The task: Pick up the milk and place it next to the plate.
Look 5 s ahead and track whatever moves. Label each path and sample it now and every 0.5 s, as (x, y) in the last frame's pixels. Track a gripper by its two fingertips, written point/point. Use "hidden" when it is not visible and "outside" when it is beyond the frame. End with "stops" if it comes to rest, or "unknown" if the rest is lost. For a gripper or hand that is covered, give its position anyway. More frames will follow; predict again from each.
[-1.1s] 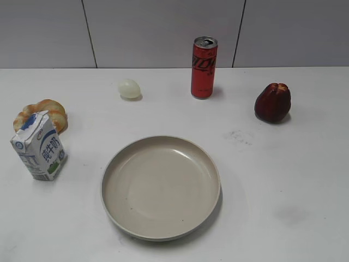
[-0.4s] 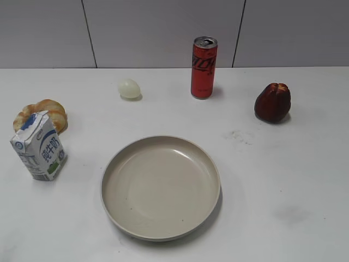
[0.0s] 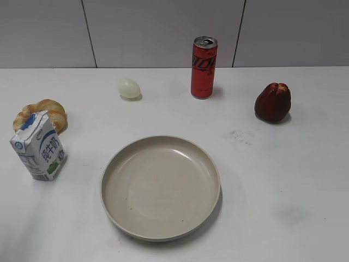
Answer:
white and blue milk carton: (39, 146) (39, 146) (39, 146) (38, 147) (35, 138) (69, 125) (114, 114) (150, 107) (149, 117) stops
robot's left gripper: outside outside/(29, 109) (20, 141)/(51, 146) (32, 152)/(51, 154) (31, 148)/(45, 150) (69, 61)/(83, 64) (143, 76)/(149, 84) (148, 112)/(149, 121) (153, 109)/(155, 123) (144, 46)/(154, 68) outside/(36, 3)

